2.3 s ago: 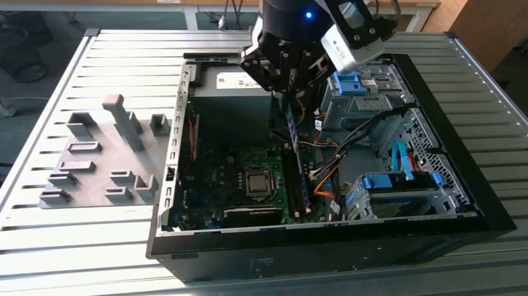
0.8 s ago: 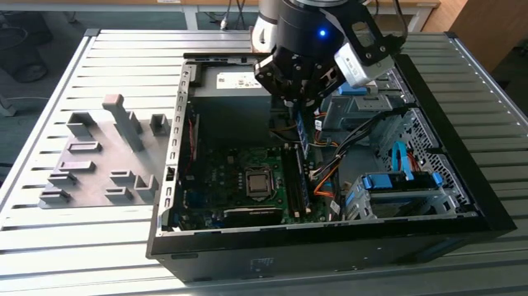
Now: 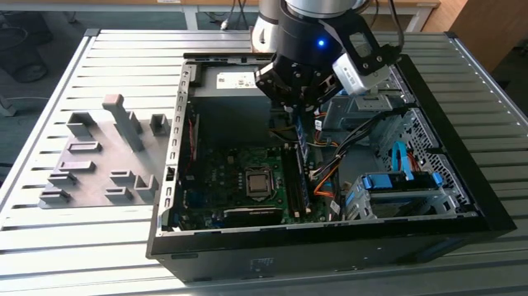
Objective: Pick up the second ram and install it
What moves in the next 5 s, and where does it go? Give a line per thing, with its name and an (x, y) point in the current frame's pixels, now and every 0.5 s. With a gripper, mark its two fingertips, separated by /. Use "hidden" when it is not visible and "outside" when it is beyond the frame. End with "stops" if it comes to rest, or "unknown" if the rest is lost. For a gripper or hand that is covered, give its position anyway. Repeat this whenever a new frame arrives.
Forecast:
blue RAM stick: (301, 142) (300, 144) (299, 147) (299, 151) (298, 155) (298, 158) (297, 162) (296, 165) (295, 168) (294, 171) (294, 173)
gripper: (297, 123)/(294, 123) (295, 125)/(292, 125) (295, 127)/(292, 127) (294, 131)/(291, 131) (294, 136)/(291, 136) (293, 139)/(291, 139) (293, 143)/(290, 143) (292, 146)/(289, 146) (291, 149)/(289, 149) (291, 153)/(288, 153) (291, 157)/(288, 157)

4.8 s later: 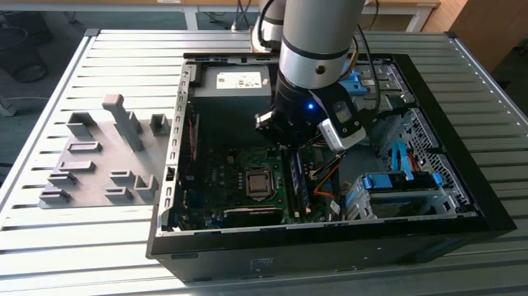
gripper: (290, 156)/(288, 156) (290, 159)/(288, 159) (290, 161)/(287, 161) (290, 162)/(287, 162) (291, 162)/(288, 162) (292, 163)/(289, 163) (292, 165)/(289, 165) (292, 166)/(289, 166) (291, 168)/(289, 168) stops

